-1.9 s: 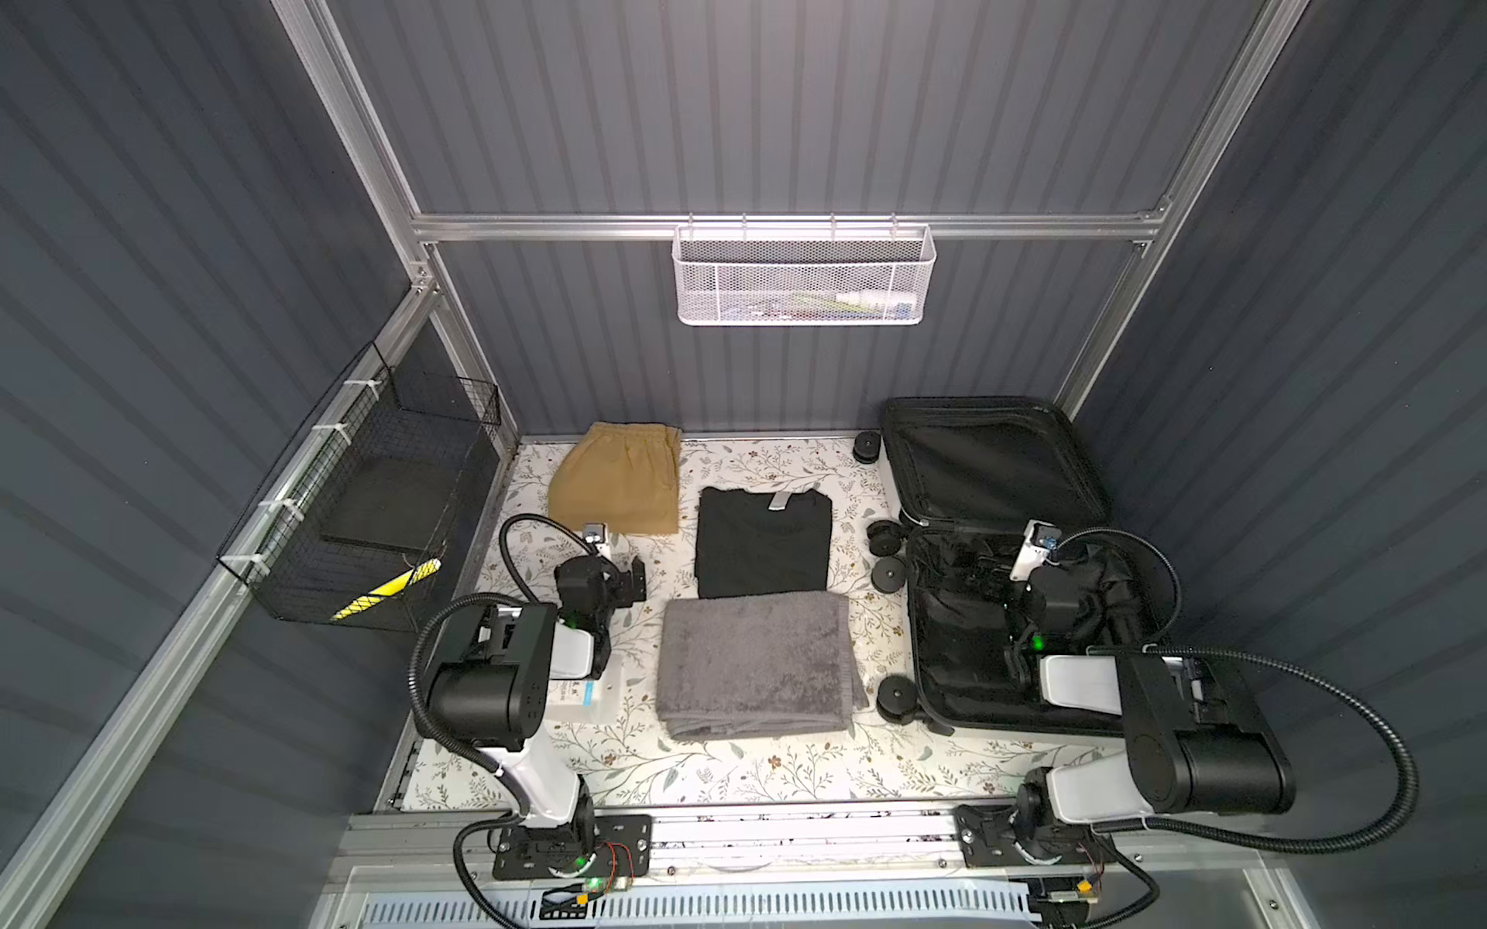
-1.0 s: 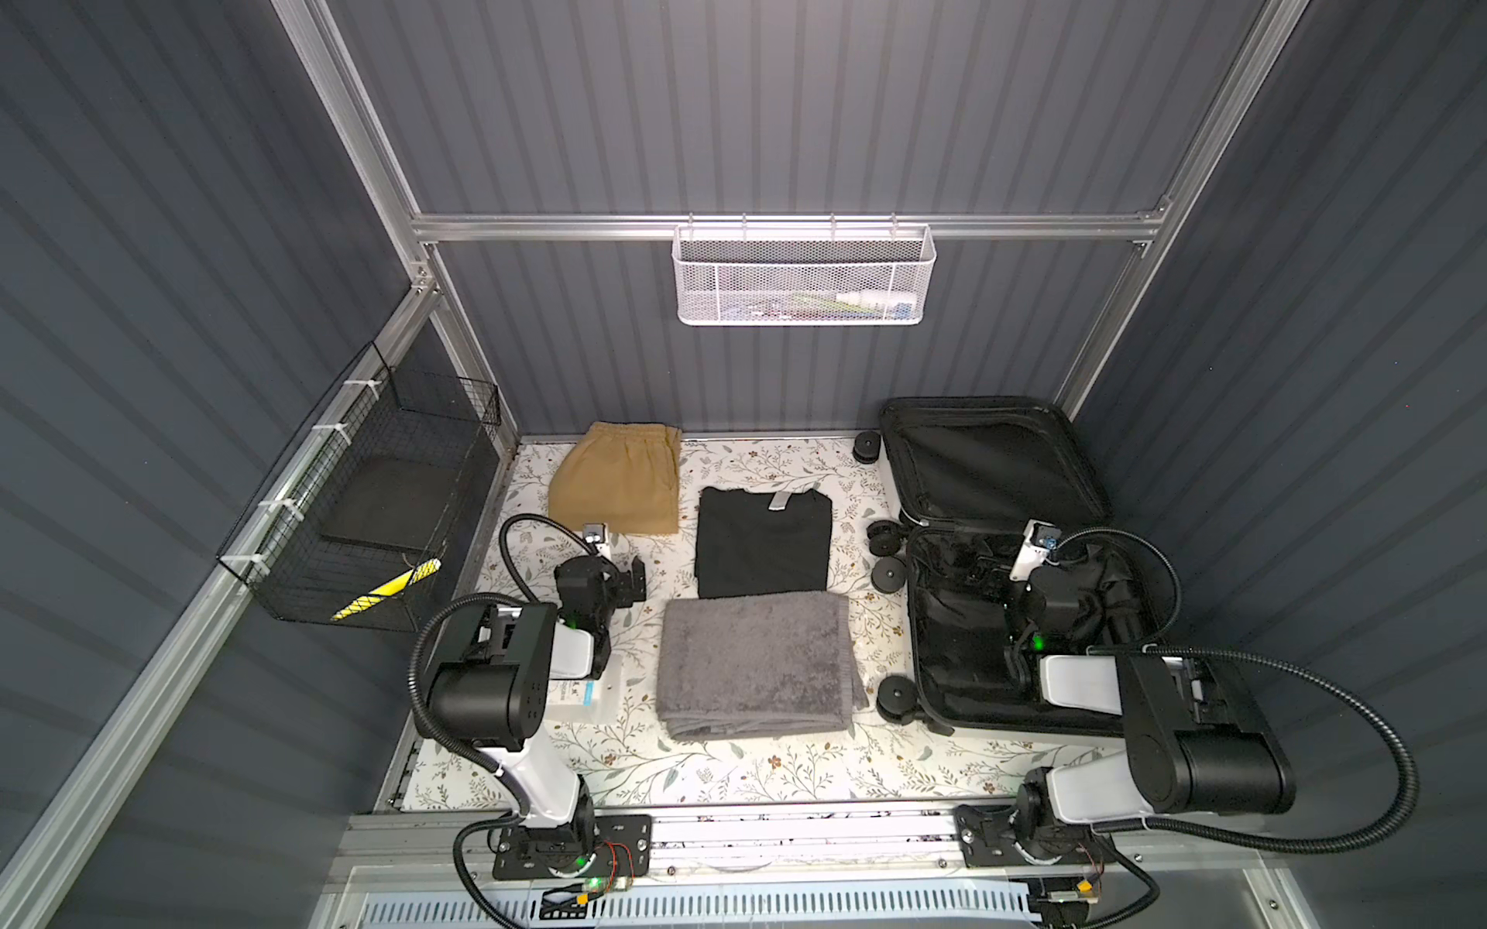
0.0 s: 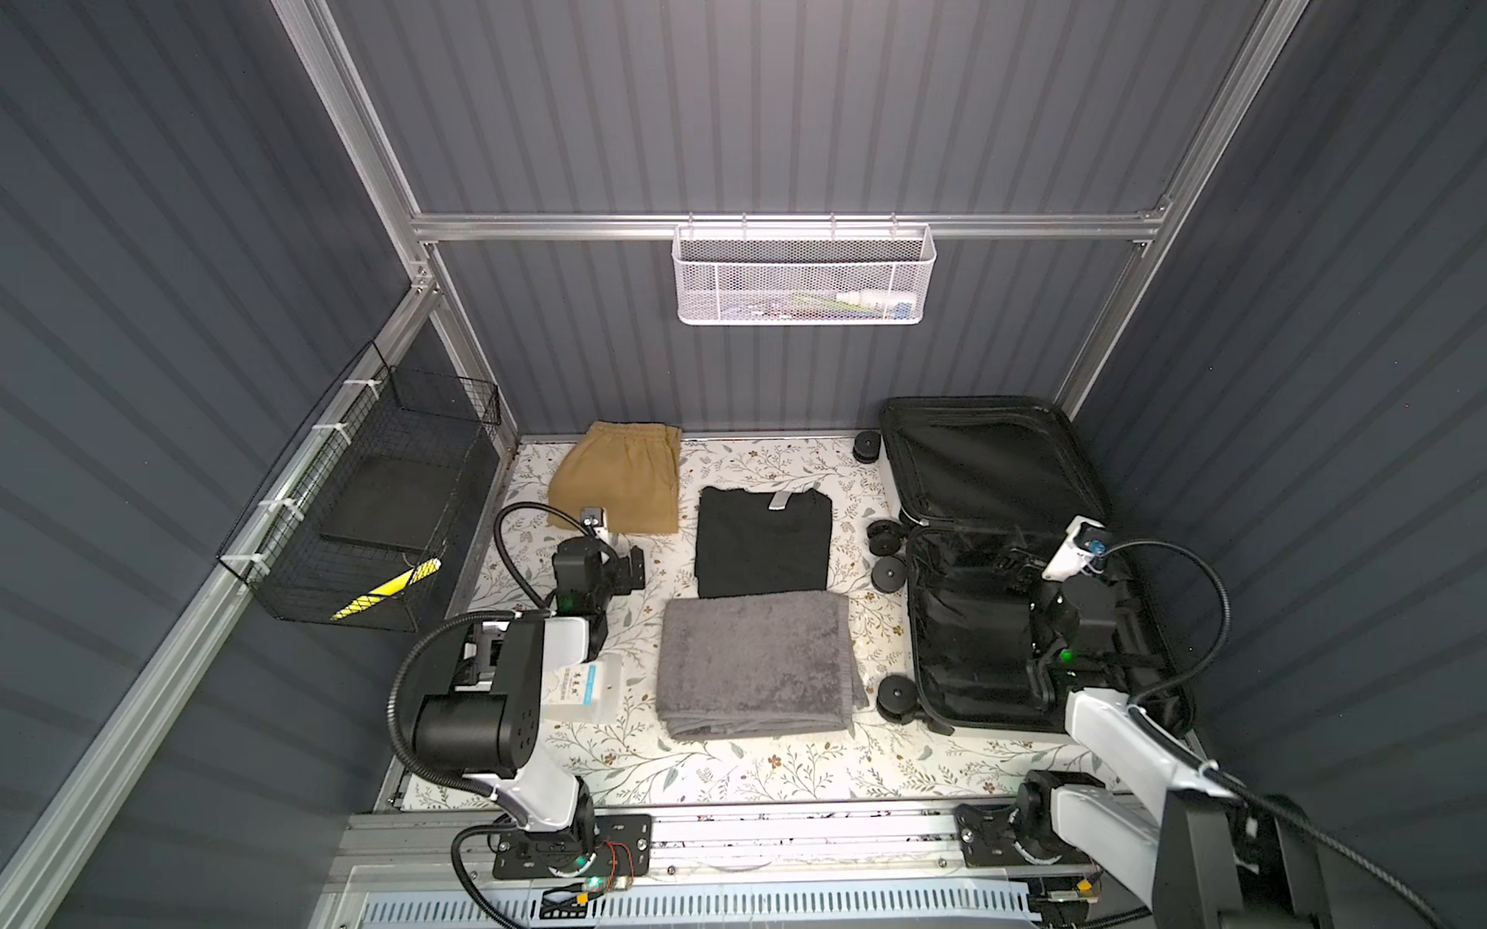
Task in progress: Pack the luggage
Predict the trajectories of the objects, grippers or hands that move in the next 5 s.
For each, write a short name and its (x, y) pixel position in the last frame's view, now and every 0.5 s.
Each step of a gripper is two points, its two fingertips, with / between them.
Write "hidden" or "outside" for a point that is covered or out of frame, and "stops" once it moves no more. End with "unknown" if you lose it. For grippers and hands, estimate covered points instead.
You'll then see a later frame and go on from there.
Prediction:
grey folded towel: (757, 664) (757, 664) (757, 664) (757, 664) (757, 664) (757, 664) (757, 664) (750, 664) (745, 664) (767, 645) (812, 609)
robot's left gripper: (582, 550)/(635, 549) (585, 523)/(636, 505) (618, 574)/(666, 553) (649, 618)/(698, 603) (654, 622)/(697, 608) (663, 622)/(703, 610) (675, 625)/(700, 617) (680, 619)/(682, 618) (671, 619)/(674, 618) (670, 618)/(673, 617) (672, 578)/(675, 577)
robot's right gripper: (1018, 528)/(1079, 546) (1017, 493)/(1074, 507) (856, 565)/(897, 567) (827, 605)/(870, 609) (820, 614)/(861, 620) (811, 613)/(852, 619) (809, 617)/(851, 623) (805, 624)/(848, 630) (790, 628)/(833, 634) (786, 634)/(803, 638) (792, 605)/(795, 606)

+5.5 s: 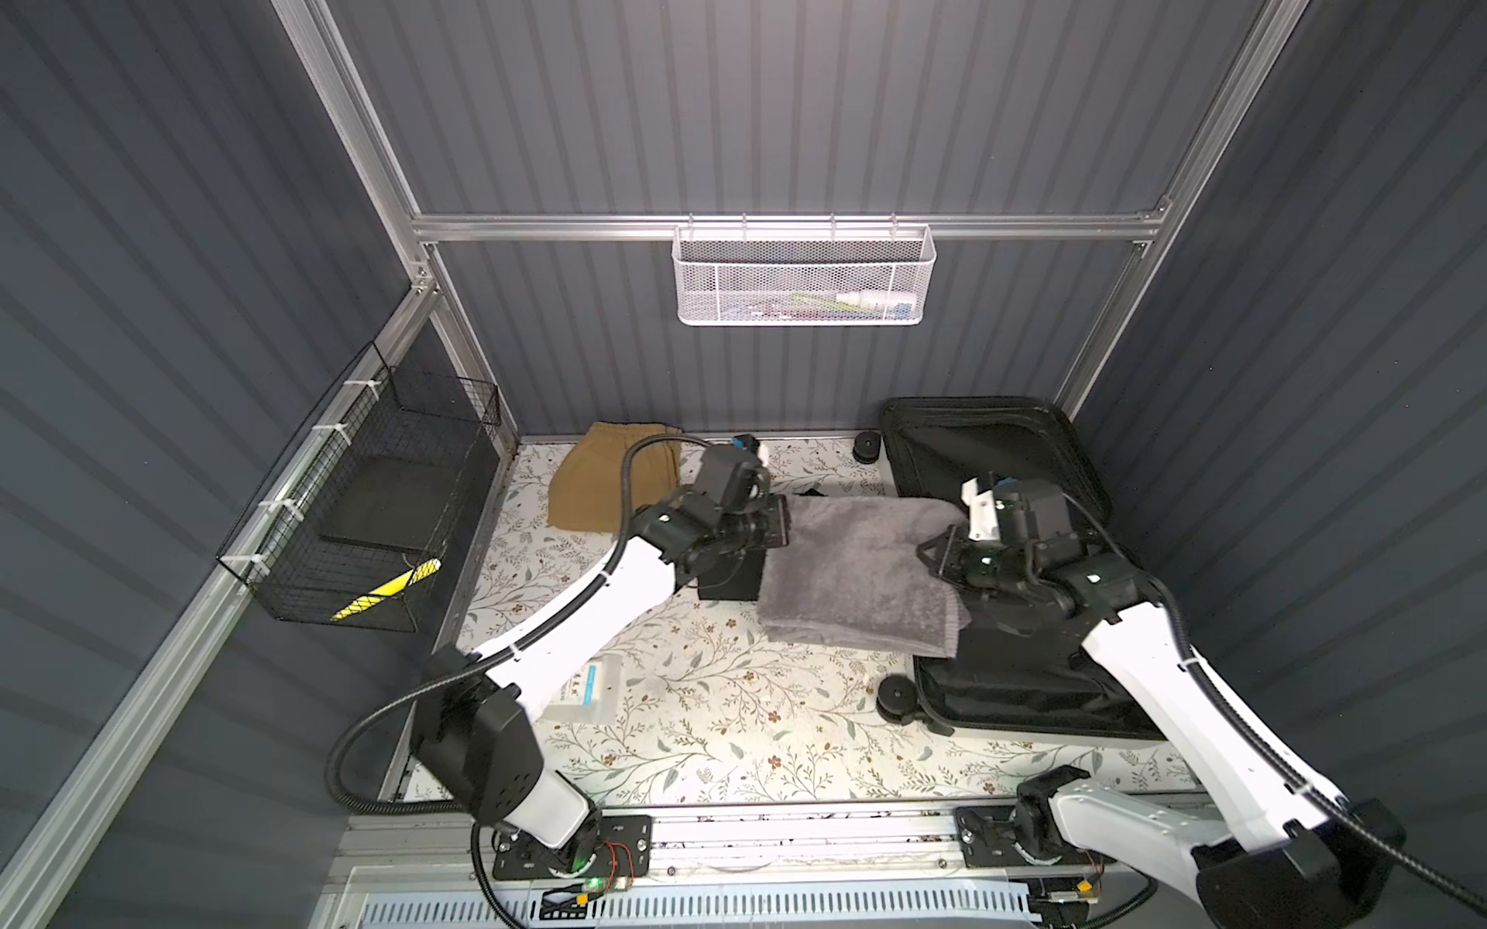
grey folded towel: (860, 571) (928, 591) (997, 611) (1035, 626) (1029, 633) stops
robot's left gripper: (789, 517)/(791, 517) (926, 518)/(929, 519) (986, 557)/(989, 557) (979, 584)/(982, 584) (961, 581)/(964, 581) (936, 567)/(994, 579) (922, 537)/(980, 548) (842, 519)/(897, 526) (765, 533)/(819, 536) (743, 544)/(797, 545) (729, 547)/(781, 546)
robot's right gripper: (920, 550)/(923, 551) (1048, 568)/(1052, 570) (1085, 588)/(1089, 591) (1094, 595)/(1098, 597) (1084, 601)/(1089, 605) (1090, 561)/(1132, 597) (1050, 601)/(1086, 640) (1024, 604)/(1056, 641) (941, 568)/(972, 597) (923, 546)/(951, 575) (936, 533)/(966, 561)

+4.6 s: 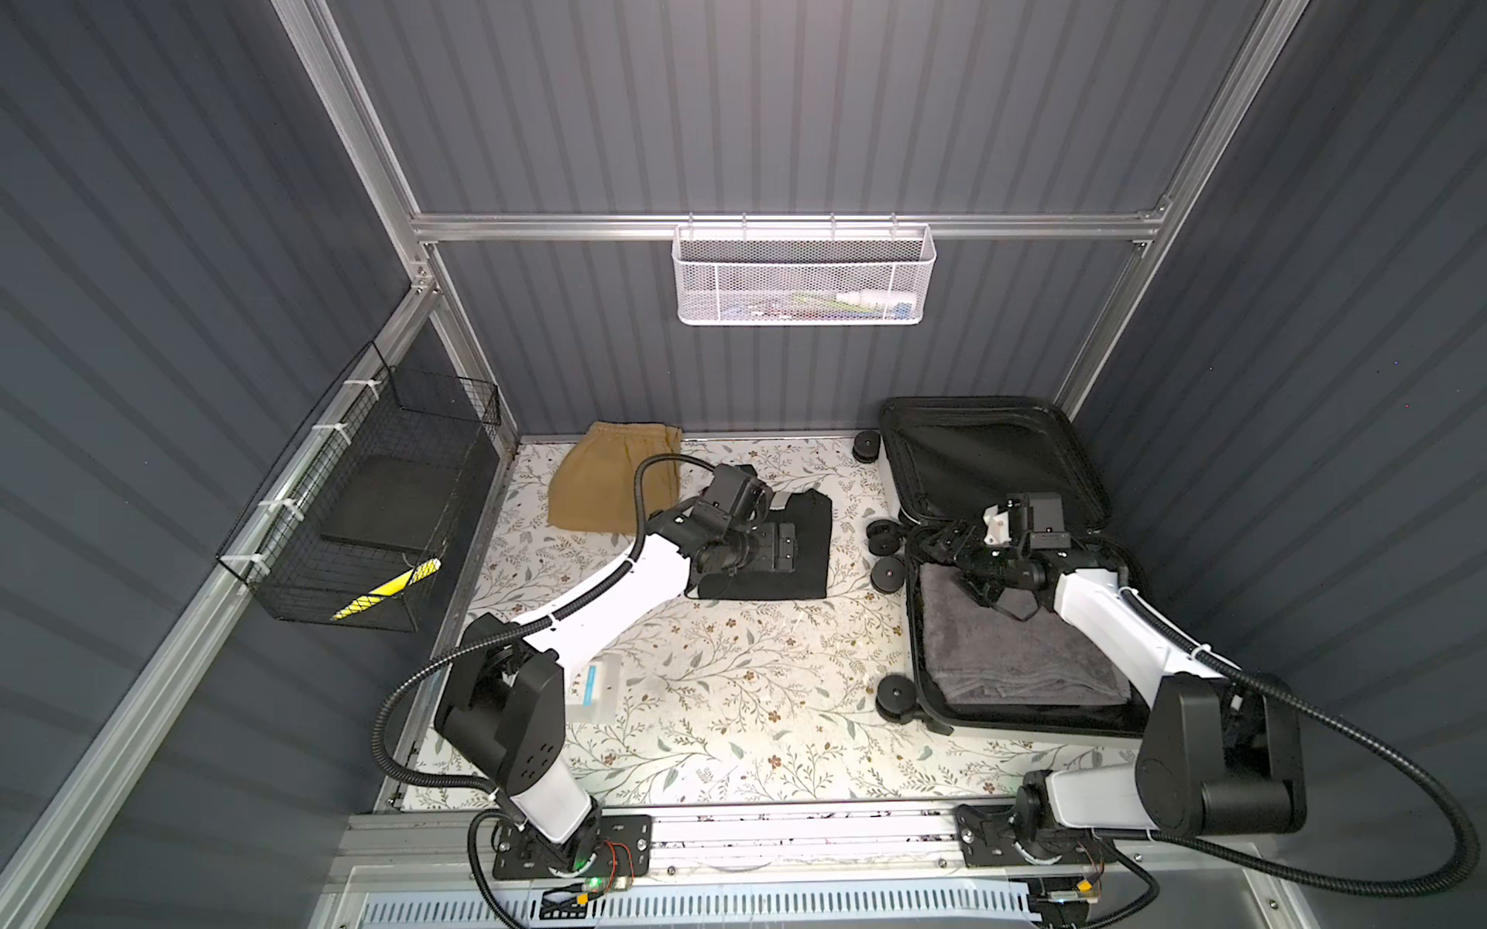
robot's left gripper: (742, 546)/(796, 547) (721, 545)/(773, 542) (729, 545)/(778, 542) (737, 558)/(783, 555) (724, 588)/(771, 581) (674, 526)/(720, 513) (664, 533)/(706, 520) (675, 536)/(710, 525) (685, 542)/(719, 532) (695, 539)/(709, 535) (715, 515)/(716, 515)
robot's right gripper: (926, 542)/(954, 572) (931, 520)/(961, 546) (847, 525)/(882, 542) (838, 538)/(874, 555) (822, 557)/(859, 572) (809, 573)/(847, 588) (799, 588)/(837, 603) (797, 594)/(833, 609) (791, 593)/(824, 607) (798, 599)/(804, 602) (806, 569)/(808, 570)

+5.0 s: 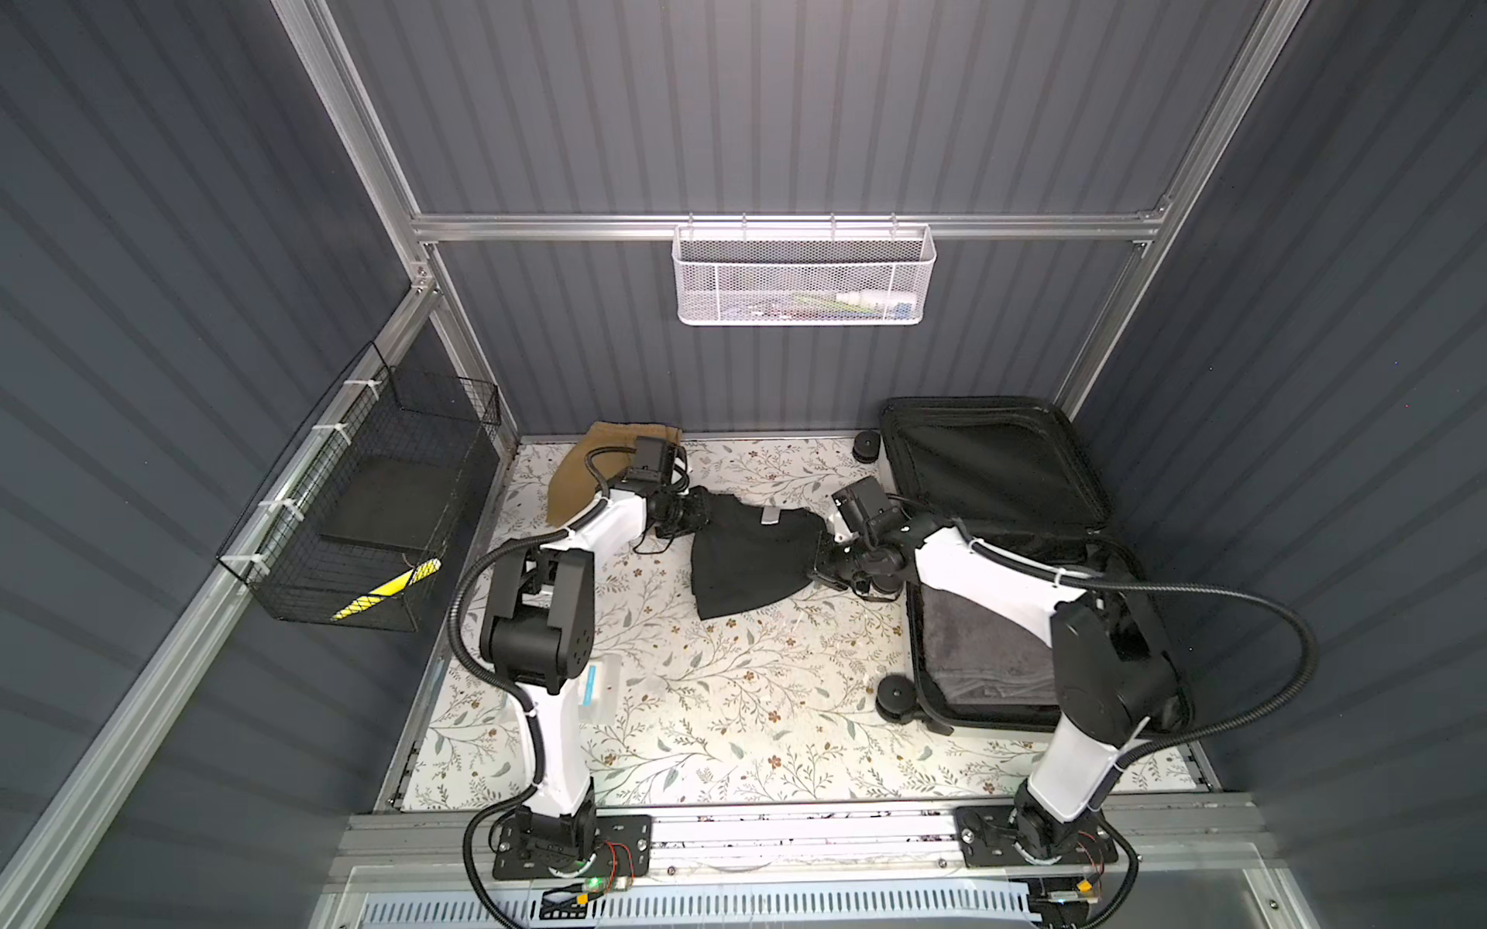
black folded t-shirt: (753, 553) (853, 516) (974, 558) (1008, 602) (1016, 615) stops
robot's left gripper: (715, 515)/(716, 515) (813, 468)/(814, 468) (955, 511)/(957, 511) (974, 542)/(976, 542) (964, 560)/(966, 560) (948, 559)/(998, 562) (920, 524)/(971, 525) (839, 483)/(890, 482) (775, 487)/(826, 486) (672, 494)/(720, 488) (649, 496)/(696, 492)
robot's right gripper: (806, 569)/(808, 570) (906, 553)/(908, 553) (1036, 602)/(1038, 604) (1075, 637)/(1077, 639) (1084, 651)/(1086, 654) (1099, 602)/(1128, 644) (1077, 587)/(1097, 631) (1054, 625)/(1074, 669) (1066, 580)/(1084, 622) (971, 548)/(988, 579) (880, 538)/(906, 560)

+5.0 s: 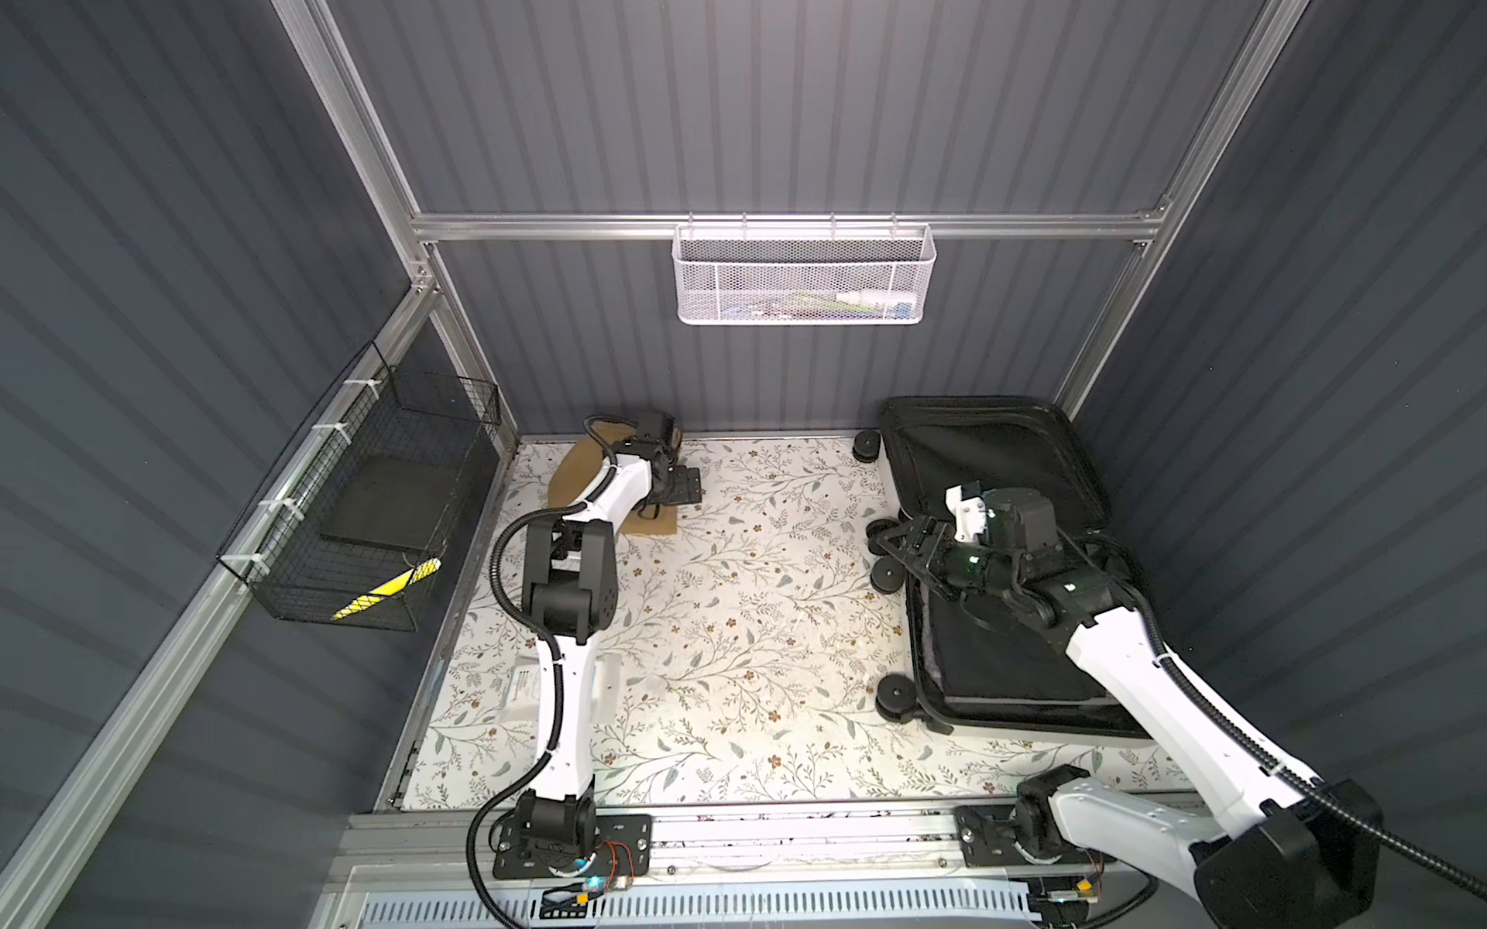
tan folded shorts: (616, 478) (618, 483) (676, 530) (701, 555) (706, 560) (706, 560) (706, 560) (706, 559) (708, 553) (715, 528) (744, 511)
robot's left gripper: (649, 496)/(696, 492) (658, 518)/(704, 513) (734, 559)/(781, 556) (736, 544)/(785, 539) (637, 516)/(681, 496) (637, 519)/(676, 499) (646, 518)/(682, 500) (652, 515)/(686, 500) (672, 511)/(675, 510) (674, 499)/(676, 498) (690, 449)/(691, 448)
robot's right gripper: (880, 538)/(906, 560) (878, 539)/(906, 561) (880, 540)/(907, 563) (868, 539)/(896, 561) (800, 568)/(834, 584) (788, 588)/(824, 604) (782, 596)/(815, 612) (771, 591)/(800, 606) (775, 601)/(781, 604) (779, 579)/(779, 579) (807, 546)/(807, 546)

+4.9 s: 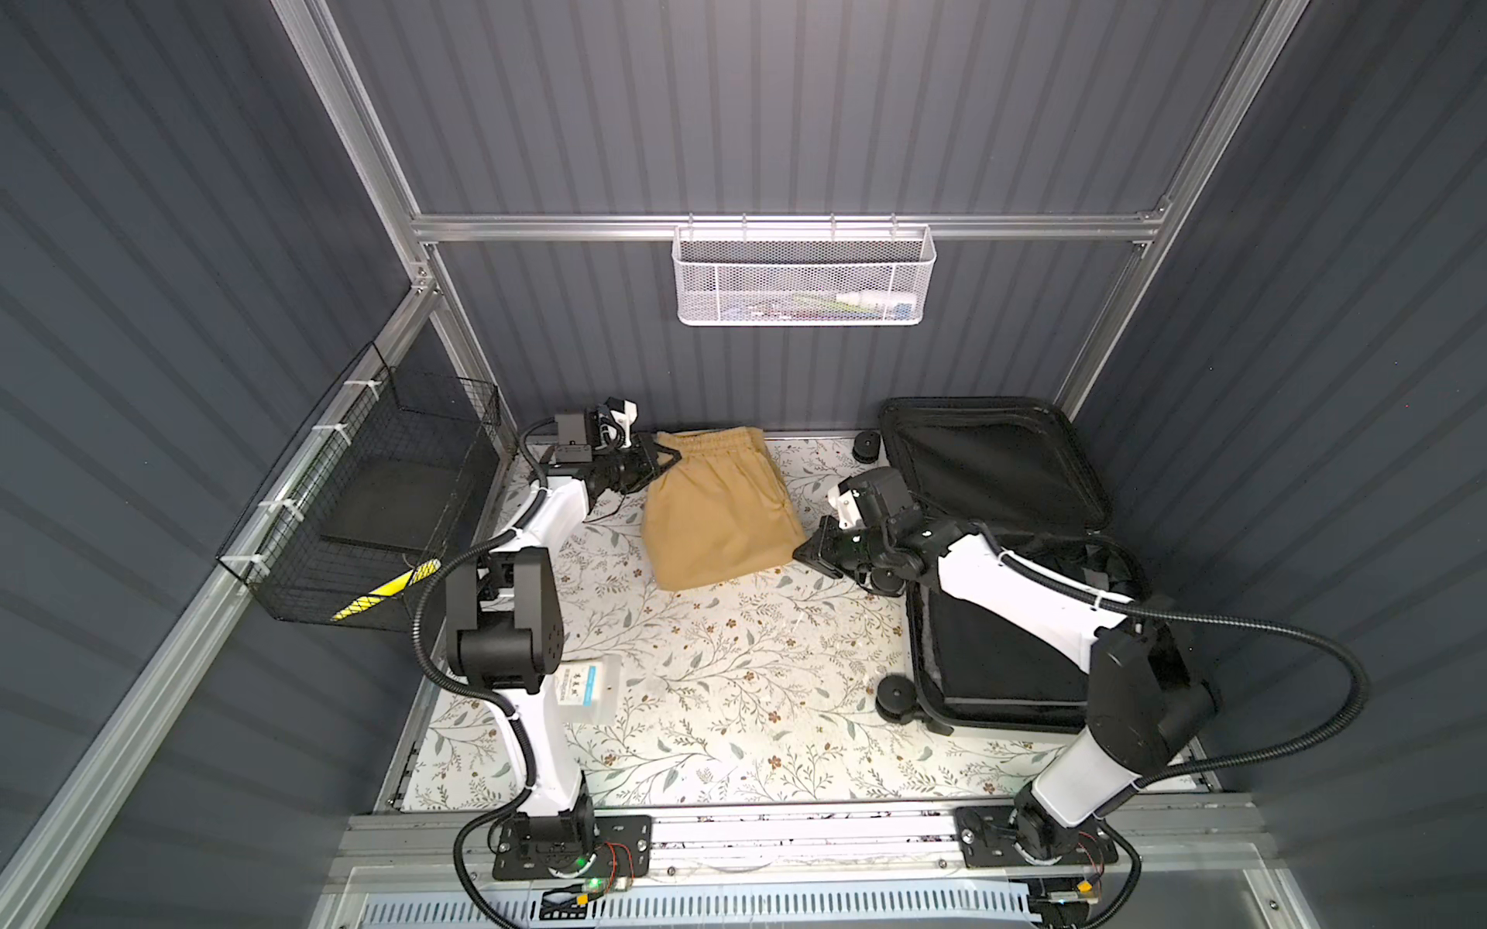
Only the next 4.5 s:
tan folded shorts: (720, 509) (837, 521) (953, 560) (1001, 592) (1013, 608) (1022, 620) stops
robot's left gripper: (681, 455)/(682, 454) (786, 454)/(788, 453) (927, 486)/(929, 486) (984, 520)/(986, 520) (997, 545)/(999, 545) (968, 547)/(1014, 541) (938, 527)/(984, 522) (891, 499)/(940, 500) (863, 528)/(913, 546) (871, 539)/(916, 564)
robot's right gripper: (797, 553)/(797, 553) (907, 563)/(907, 563) (1032, 609)/(1032, 609) (1086, 629)/(1086, 629) (1116, 644)/(1116, 644) (1110, 643)/(1132, 678) (1125, 587)/(1153, 634) (1056, 622)/(1070, 666) (1056, 628)/(1067, 673) (1063, 598)/(1070, 642)

